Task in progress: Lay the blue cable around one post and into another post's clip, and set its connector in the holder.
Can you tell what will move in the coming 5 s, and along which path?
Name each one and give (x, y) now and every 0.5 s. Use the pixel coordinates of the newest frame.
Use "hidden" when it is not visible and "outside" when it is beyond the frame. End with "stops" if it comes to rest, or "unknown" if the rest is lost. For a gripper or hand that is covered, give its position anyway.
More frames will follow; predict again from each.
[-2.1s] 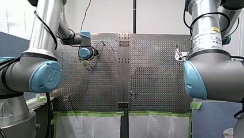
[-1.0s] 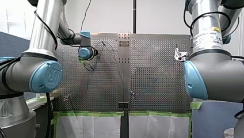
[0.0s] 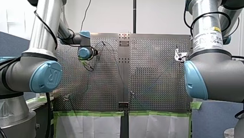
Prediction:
robot's left gripper: (96, 52) (96, 52) (95, 51) (95, 51) (94, 50) (95, 46) (97, 45) (97, 39) (100, 31) (100, 28) (99, 32)

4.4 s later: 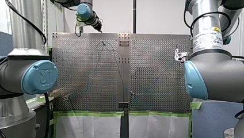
robot's left gripper: (100, 27) (99, 31) (97, 34) (96, 35) (95, 35) (94, 35) (94, 35) (94, 35) (94, 35) (96, 37) (104, 50)

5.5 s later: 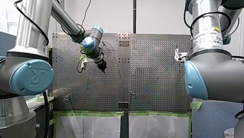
robot's left gripper: (105, 68) (103, 77) (100, 84) (96, 90) (91, 96) (95, 90) (98, 84) (99, 79) (99, 77) (96, 79) (96, 79)

